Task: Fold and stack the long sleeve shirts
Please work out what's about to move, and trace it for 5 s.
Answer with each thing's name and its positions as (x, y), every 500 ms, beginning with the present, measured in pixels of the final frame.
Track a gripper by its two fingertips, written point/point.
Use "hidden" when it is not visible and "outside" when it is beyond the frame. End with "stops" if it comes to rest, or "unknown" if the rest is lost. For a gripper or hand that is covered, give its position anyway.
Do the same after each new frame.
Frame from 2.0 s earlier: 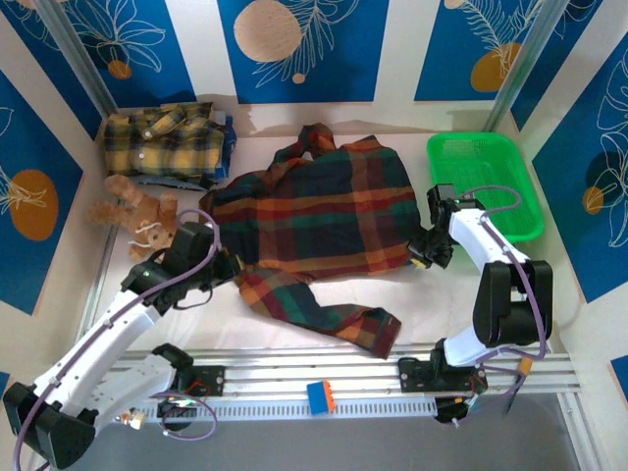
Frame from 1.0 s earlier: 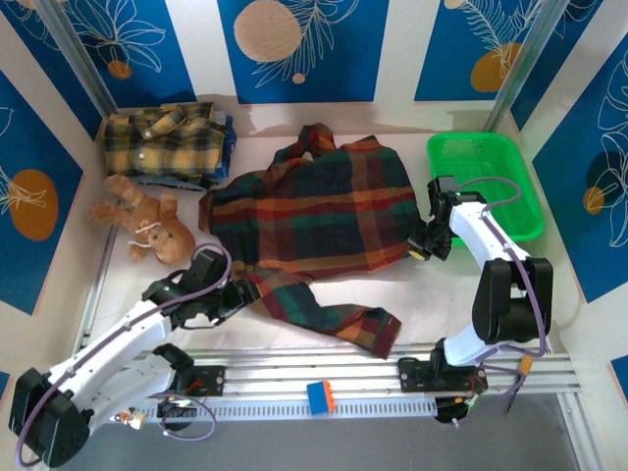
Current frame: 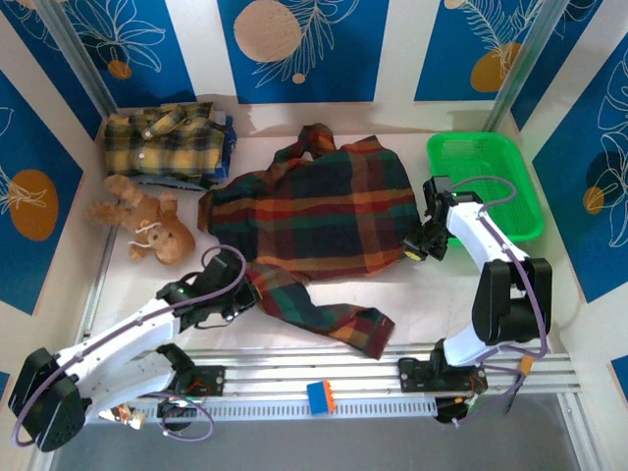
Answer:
red and green plaid shirt: (312, 228) (310, 226) (303, 236) (303, 235) (305, 229) (308, 227) (308, 227) (308, 227) (308, 225) (309, 221) (311, 213)
robot's left gripper: (257, 297)/(257, 297) (253, 274)/(253, 274) (237, 313)/(237, 313) (249, 292)/(249, 292) (245, 272)/(245, 272) (249, 264)/(249, 264) (241, 254)/(261, 236) (220, 247)/(252, 230) (223, 262)/(256, 249) (216, 252)/(250, 239) (211, 257)/(245, 242)
robot's right gripper: (411, 254)/(411, 255) (416, 257)/(417, 257) (416, 262)/(417, 262) (412, 250)/(413, 251) (414, 235)/(415, 236) (412, 225)/(412, 225) (397, 206)/(413, 212) (348, 274)/(368, 269) (343, 328)/(363, 319) (343, 303)/(344, 303) (291, 196)/(292, 196)

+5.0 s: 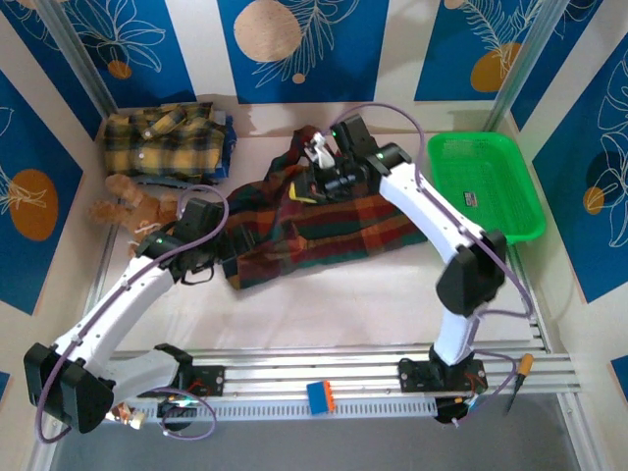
red and green plaid shirt: (311, 213) (311, 213) (311, 213) (310, 215) (313, 223) (322, 239) stops
robot's left gripper: (211, 256)/(245, 242) (221, 287)/(251, 269) (232, 291)/(256, 273) (232, 293)/(239, 288) (233, 295)/(238, 291) (233, 258)/(259, 244) (254, 226)/(274, 213) (265, 212)/(278, 201) (275, 209)/(276, 207) (267, 165)/(267, 165) (271, 186)/(271, 186)
robot's right gripper: (292, 197)/(292, 197) (270, 186)/(271, 187) (278, 173)/(290, 182) (345, 228)/(356, 233) (353, 246)/(361, 248) (363, 273)/(376, 275) (357, 271)/(374, 272) (359, 279)/(376, 280) (361, 282)/(377, 283) stops

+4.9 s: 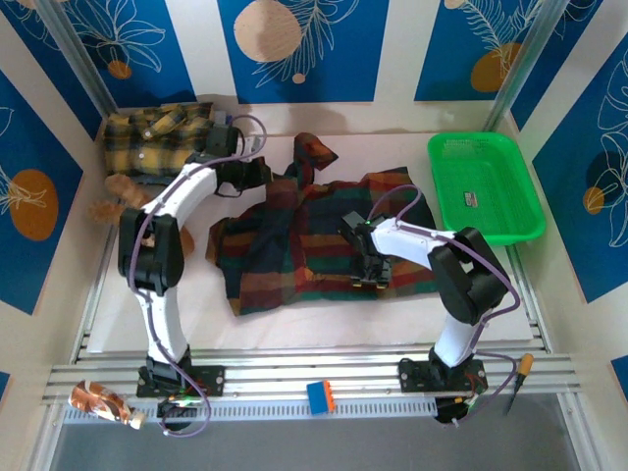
robot's left gripper: (271, 178)/(271, 178) (313, 263)/(318, 265) (289, 261)/(314, 272) (263, 256)/(283, 251) (254, 273)/(271, 267) (258, 273)/(277, 265) (249, 263)/(276, 250) (230, 265)/(258, 252) (232, 259)/(261, 244) (262, 253)/(291, 240) (277, 250)/(307, 238)
robot's right gripper: (363, 283)/(379, 284) (382, 261)/(398, 267) (366, 261)/(383, 268) (303, 256)/(321, 256) (326, 291)/(336, 288) (357, 319)/(378, 320) (359, 322)/(377, 327) (358, 308)/(359, 308) (368, 253)/(369, 254) (389, 249)/(390, 249) (400, 263)/(401, 263)

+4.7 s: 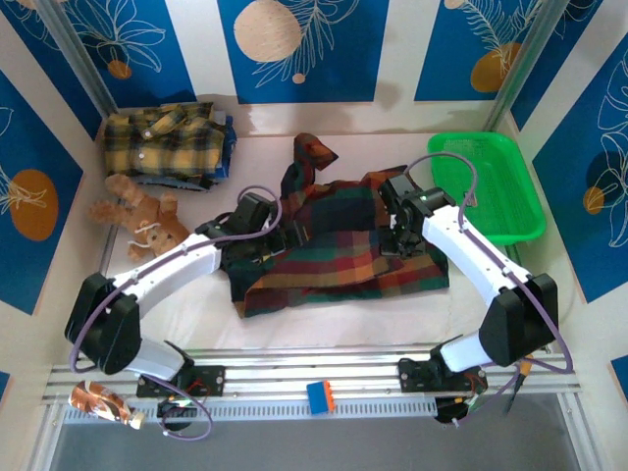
red and green plaid shirt: (328, 241) (328, 241) (328, 241) (322, 247) (314, 255) (306, 262) (310, 269) stops
robot's left gripper: (272, 252)/(302, 239) (278, 253)/(308, 240) (280, 263)/(311, 252) (270, 272)/(302, 265) (260, 277)/(292, 275) (243, 292)/(276, 292) (242, 254)/(275, 247) (257, 187)/(282, 182) (262, 188)/(277, 185) (274, 187)/(278, 186) (268, 157)/(268, 157)
robot's right gripper: (394, 253)/(395, 253) (404, 264)/(405, 264) (408, 267)/(409, 267) (411, 270)/(413, 270) (407, 258)/(423, 260) (374, 275)/(382, 277) (381, 284)/(396, 289) (360, 244)/(381, 248) (359, 233)/(377, 237) (368, 232)/(385, 238) (374, 246)/(390, 252)

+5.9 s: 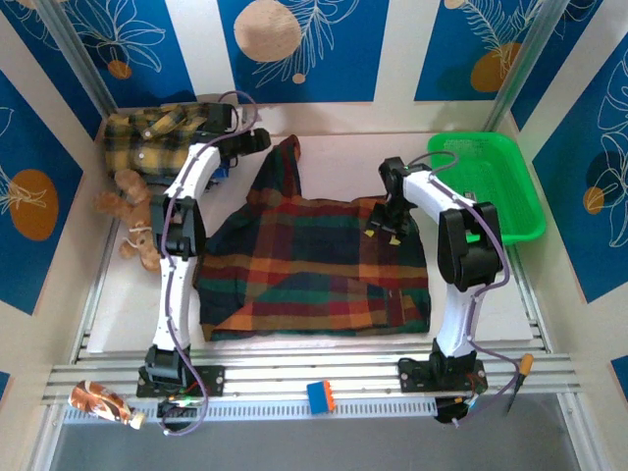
robot's left gripper: (246, 148)/(267, 141) (244, 169)/(264, 166) (254, 176)/(269, 174) (273, 179)/(274, 179) (270, 160)/(270, 160) (268, 156)/(268, 156) (268, 160)/(268, 160) (265, 161)/(265, 161) (258, 179)/(258, 179) (252, 208)/(252, 208) (252, 255)/(252, 255)
robot's right gripper: (373, 235)/(391, 241) (373, 198)/(391, 204) (385, 201)/(403, 208) (392, 194)/(409, 201) (392, 188)/(408, 195) (390, 195)/(403, 199) (397, 196)/(398, 197) (401, 193)/(401, 194) (403, 208)/(403, 208) (406, 232)/(407, 232) (409, 247)/(409, 247)

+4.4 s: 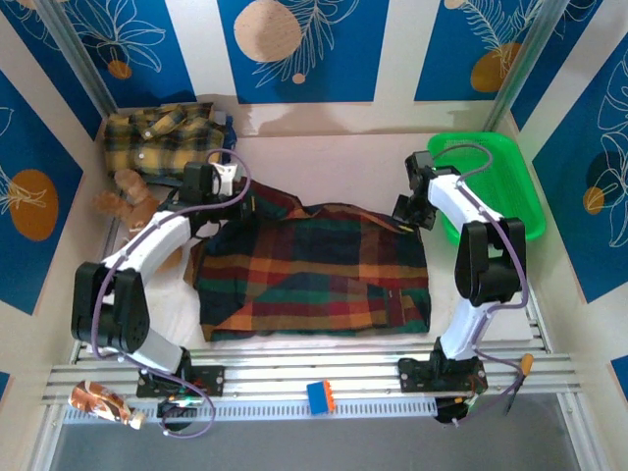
robot's left gripper: (252, 203)/(252, 203) (251, 242)/(251, 242) (243, 269)/(245, 269) (234, 263)/(234, 263) (220, 224)/(250, 213) (233, 212)/(258, 201) (250, 193)/(252, 192) (252, 149)/(253, 149) (260, 123)/(262, 122) (254, 181)/(255, 181) (313, 257)/(328, 266)
robot's right gripper: (405, 226)/(406, 226) (408, 245)/(409, 245) (412, 253)/(413, 253) (421, 248)/(422, 248) (397, 232)/(420, 237) (359, 227)/(381, 228) (353, 233)/(374, 233) (352, 235)/(373, 235) (351, 238)/(372, 238) (370, 228)/(390, 232) (375, 219)/(395, 225)

